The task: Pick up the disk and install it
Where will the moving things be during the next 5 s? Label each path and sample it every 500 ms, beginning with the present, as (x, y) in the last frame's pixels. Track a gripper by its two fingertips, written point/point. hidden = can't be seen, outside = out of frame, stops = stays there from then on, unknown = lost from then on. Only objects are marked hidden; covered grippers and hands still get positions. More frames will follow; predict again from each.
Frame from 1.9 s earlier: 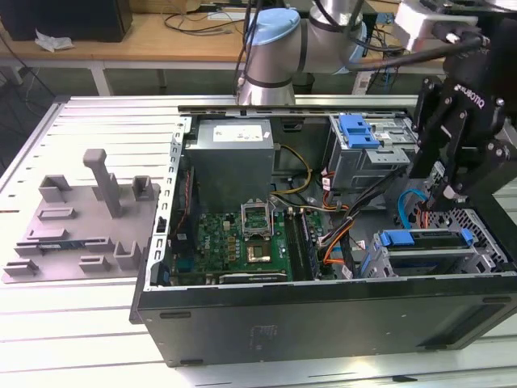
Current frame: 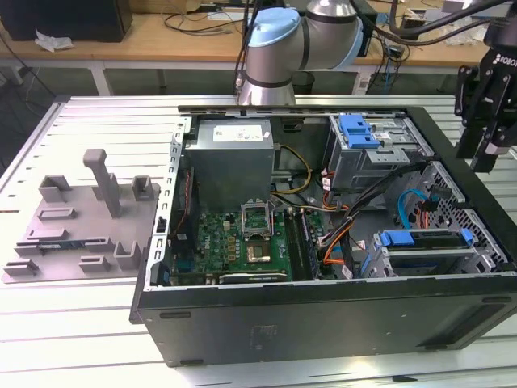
gripper: (462, 156)/(481, 171) (466, 157)/(481, 169) (463, 160)/(476, 171) (459, 162)/(470, 173) (456, 162)/(466, 173) (453, 164)/(462, 174) (450, 165)/(457, 175) (446, 164)/(453, 174) (441, 171)/(448, 180) stops

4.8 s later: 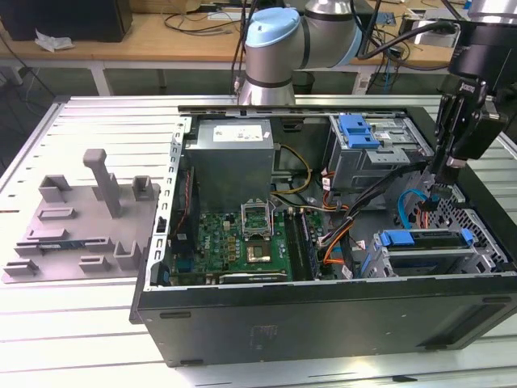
gripper: (439, 174)/(445, 182) (440, 176)/(447, 184) (439, 178)/(446, 185) (441, 178)/(448, 186) (440, 179)/(447, 187) (440, 181)/(447, 189) (439, 182)/(446, 190) (440, 184)/(447, 193) (440, 185)/(447, 193) (440, 185)/(448, 194) (436, 186)/(444, 194)

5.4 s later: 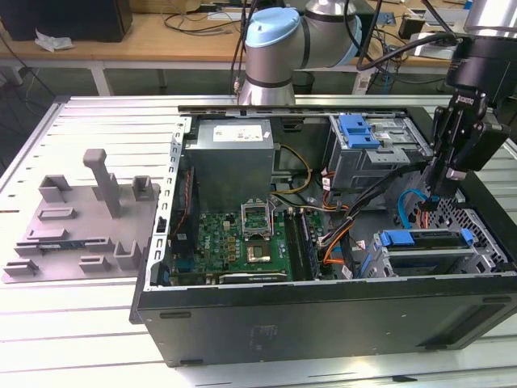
black SATA power connector: (440, 192) (439, 193) (437, 193) (436, 194) (434, 194) (433, 195) (433, 196) (435, 197) (436, 199) (438, 202) (439, 205)
gripper: (436, 186)/(444, 195) (437, 188)/(443, 194) (439, 190)/(441, 192) (438, 190)/(440, 192) (434, 189)/(436, 192) (432, 189)/(434, 191) (434, 192)/(435, 195) (434, 192)/(436, 195) (436, 195)/(438, 198) (437, 199)/(439, 202) (439, 202)/(441, 205)

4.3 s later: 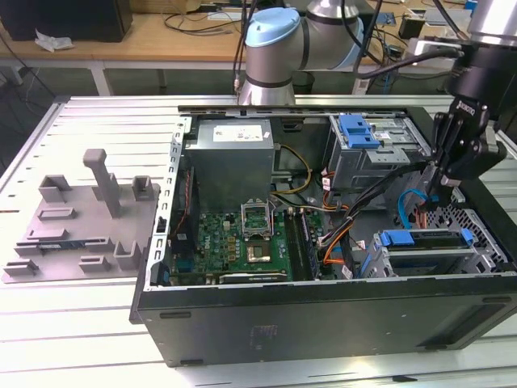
black SATA power connector: (437, 200) (438, 204) (440, 207) (441, 210) (442, 212) (442, 213) (441, 214) (441, 215) stops
gripper: (436, 197)/(438, 200) (439, 201)/(441, 204) (440, 204)/(442, 207) (442, 206)/(444, 210) (442, 205)/(443, 209) (440, 206)/(442, 209) (440, 207)/(442, 211) (441, 209)/(443, 213) stops

